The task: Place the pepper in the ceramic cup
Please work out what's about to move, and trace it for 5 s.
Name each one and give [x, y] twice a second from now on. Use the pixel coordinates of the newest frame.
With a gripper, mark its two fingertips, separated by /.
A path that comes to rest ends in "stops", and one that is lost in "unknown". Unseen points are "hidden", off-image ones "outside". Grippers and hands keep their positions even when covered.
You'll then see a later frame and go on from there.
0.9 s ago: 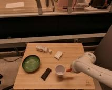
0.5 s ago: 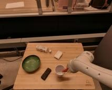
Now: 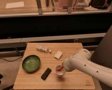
red pepper: [60, 69] [59, 67] [58, 67] [57, 68] [57, 68] [57, 68] [57, 68] stops
robot's right gripper: [62, 68]/[62, 67] [61, 66]/[61, 65] [59, 67]/[59, 66] [57, 68]/[57, 67] [56, 67]/[56, 66] [57, 67]/[57, 66] [57, 67]/[57, 66] [58, 67]/[58, 67] [58, 68]/[58, 67] [59, 68]/[58, 67] [59, 68]/[59, 67]

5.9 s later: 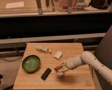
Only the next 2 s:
robot's right gripper: [59, 68]/[59, 67] [59, 68]/[59, 67] [59, 70]/[58, 64] [60, 74]/[57, 60] [60, 74]/[57, 60]

